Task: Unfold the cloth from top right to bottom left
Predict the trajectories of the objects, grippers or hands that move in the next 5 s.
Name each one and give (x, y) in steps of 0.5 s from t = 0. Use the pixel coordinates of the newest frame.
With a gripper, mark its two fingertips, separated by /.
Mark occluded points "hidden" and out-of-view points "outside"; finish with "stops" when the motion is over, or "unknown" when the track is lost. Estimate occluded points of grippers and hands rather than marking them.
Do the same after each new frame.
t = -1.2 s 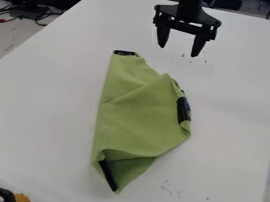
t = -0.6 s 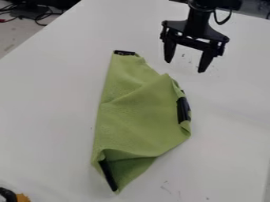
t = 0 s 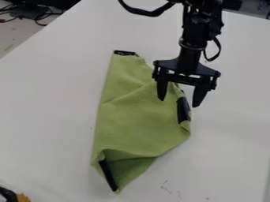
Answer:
green cloth with black taped corners: (136, 118) (136, 118) (136, 118) (136, 118) (137, 118) (138, 117) (140, 115) (128, 106) (98, 102) (81, 102) (77, 103)
black robot gripper: (162, 100)/(194, 107) (164, 106)/(197, 112) (167, 112)/(199, 117) (173, 113)/(194, 116) (180, 114)/(189, 116) (172, 94)/(177, 95) (156, 60)/(160, 60) (83, 47)/(89, 46) (22, 71)/(25, 70) (0, 96)/(0, 94) (0, 110)/(2, 104)

